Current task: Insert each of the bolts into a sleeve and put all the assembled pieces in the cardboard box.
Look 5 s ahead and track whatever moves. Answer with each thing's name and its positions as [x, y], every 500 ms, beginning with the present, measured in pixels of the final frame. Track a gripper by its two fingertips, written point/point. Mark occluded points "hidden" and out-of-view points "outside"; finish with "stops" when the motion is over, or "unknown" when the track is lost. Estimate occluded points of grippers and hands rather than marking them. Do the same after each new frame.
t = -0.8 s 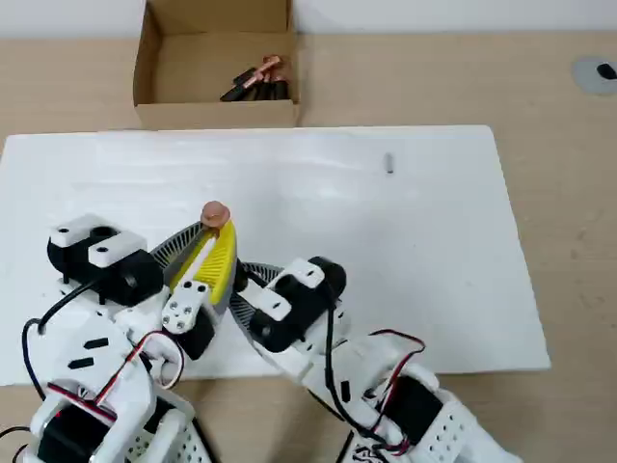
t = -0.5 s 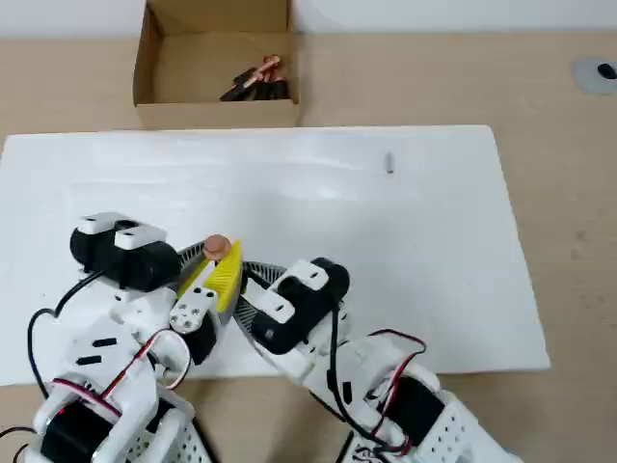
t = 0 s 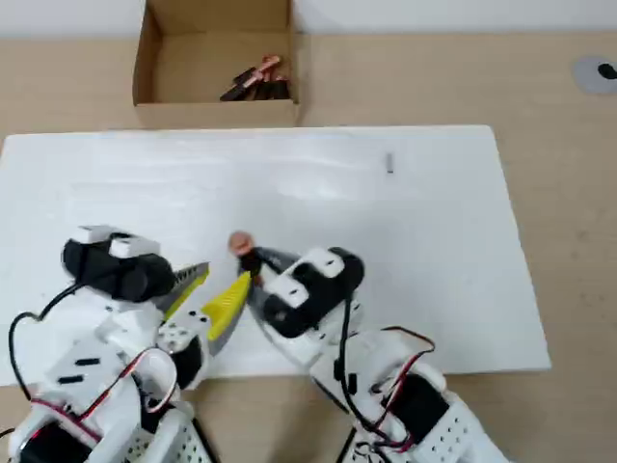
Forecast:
copper bolt: [247, 256] hidden hidden hidden hidden [236, 92] stops
black sleeve: [251, 262] hidden hidden hidden hidden [232, 92] stops
left gripper: [208, 263]/[249, 273] [162, 237]/[202, 235] [125, 218]/[165, 208] [131, 228]/[166, 219] [135, 238]/[158, 232] [135, 238]/[144, 236] [136, 245]/[141, 243] [135, 250]/[140, 248] [137, 259]/[143, 257] [129, 264]/[135, 262] [122, 264]/[128, 262]
right gripper: [244, 270]/[256, 249] [226, 153]/[241, 137] [217, 56]/[234, 45] [237, 50]/[255, 44] [243, 85]/[259, 79] [242, 87]/[271, 75] [250, 88]/[280, 76] [268, 100]/[296, 90] [323, 157]/[348, 148] [345, 217]/[366, 209] [344, 250]/[362, 243]

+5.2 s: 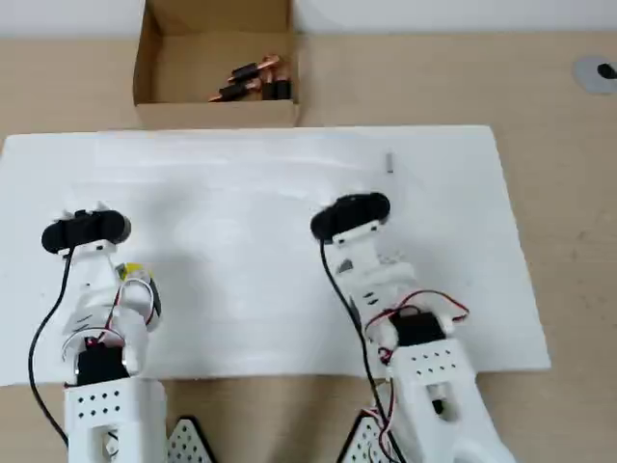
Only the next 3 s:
right gripper: [345, 257]/[362, 250] [346, 265]/[359, 260] [347, 273]/[359, 268] [349, 280]/[359, 276] stops

